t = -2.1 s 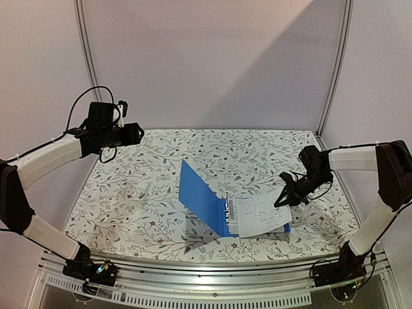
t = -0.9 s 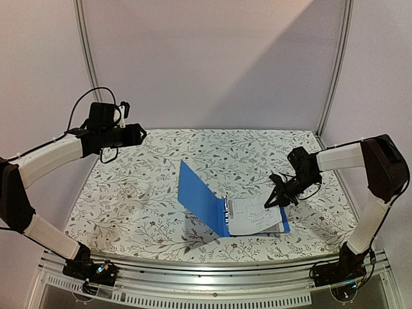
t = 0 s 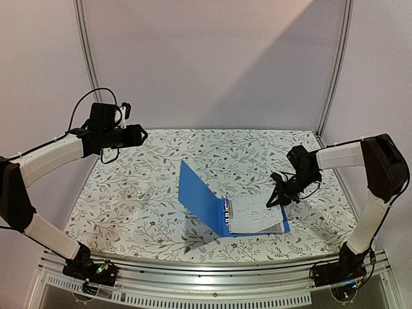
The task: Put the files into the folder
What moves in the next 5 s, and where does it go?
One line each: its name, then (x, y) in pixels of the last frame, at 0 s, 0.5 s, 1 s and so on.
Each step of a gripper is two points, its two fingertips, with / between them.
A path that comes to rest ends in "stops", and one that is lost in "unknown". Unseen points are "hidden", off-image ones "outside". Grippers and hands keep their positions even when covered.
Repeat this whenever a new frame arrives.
left gripper: (148, 134)/(147, 135) (149, 135)/(147, 136) (153, 127)/(151, 129) (159, 116)/(158, 118) (221, 131)/(220, 133) (242, 162)/(241, 164) (239, 184)/(237, 186) (238, 191)/(236, 192) (238, 196)/(236, 198) (238, 200)/(236, 202) (240, 198)/(238, 200)
right gripper: (267, 205)/(268, 207) (264, 206)/(265, 208) (265, 201)/(270, 203) (266, 191)/(276, 194) (258, 193)/(264, 195) (256, 198)/(258, 200) (256, 203)/(258, 205) (257, 206)/(258, 208) (256, 208)/(258, 210) stops

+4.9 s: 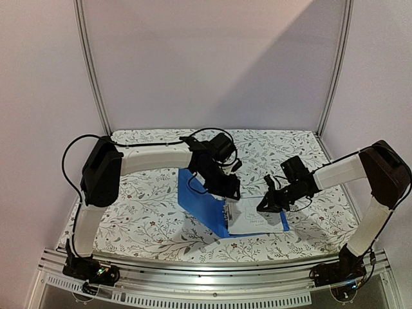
left gripper: (239, 198)/(238, 200) (243, 198)/(241, 200) (234, 180)/(232, 182) (225, 188)/(223, 189) (224, 190)/(222, 191) (223, 192)/(221, 194) (222, 199)/(220, 201) (223, 208)/(221, 209) stops
right gripper: (256, 209)/(257, 211) (254, 209)/(255, 211) (236, 202)/(237, 204) (224, 205)/(226, 208) (220, 208)/(222, 211) (220, 210)/(222, 212) (221, 212)/(223, 214) (221, 214)/(223, 216) (222, 215)/(223, 217) (222, 216)/(224, 218) (223, 219)/(225, 221)

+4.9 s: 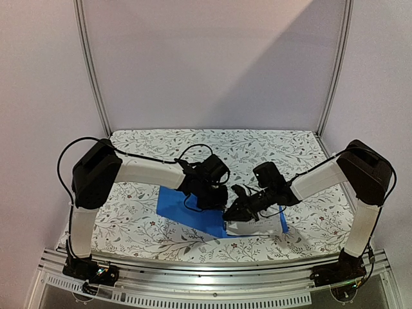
blue binder folder: (221, 212) (221, 212) (221, 212) (221, 212) (221, 211) (220, 211) (220, 211) (220, 211) (224, 212) (228, 215) (229, 218)
white sheet with handwriting: (253, 216) (254, 216) (254, 215) (254, 215) (253, 215) (251, 216) (250, 216) (250, 216) (241, 220) (232, 223) hidden
left gripper: (225, 207)/(223, 209) (224, 207)/(222, 209) (224, 207)/(222, 209) (224, 208)/(222, 209) (225, 205)/(223, 206) (222, 178)/(218, 179) (180, 158)/(173, 156) (160, 174)/(156, 174) (195, 191)/(193, 193) (219, 200)/(218, 202) (224, 205)/(223, 207)
right gripper: (223, 218)/(224, 220) (226, 222)/(227, 225) (226, 225)/(227, 228) (227, 227)/(228, 229) (230, 224)/(233, 228) (246, 208)/(253, 212) (270, 196)/(277, 200) (275, 201)/(279, 204) (262, 204)/(264, 206) (251, 206)/(253, 209) (247, 211)/(249, 214)

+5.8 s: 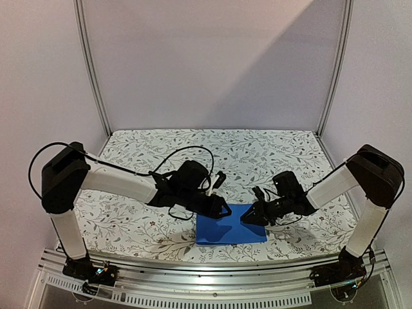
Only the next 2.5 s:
left gripper: (232, 212)/(230, 214) (226, 227)/(224, 229) (225, 228)/(223, 230) (226, 196)/(224, 198) (210, 153)/(204, 155) (170, 135)/(155, 135)
right gripper: (240, 219)/(243, 222) (239, 219)/(242, 223) (238, 217)/(241, 221) (243, 192)/(246, 195) (259, 162)/(260, 159) (277, 156)/(278, 140)

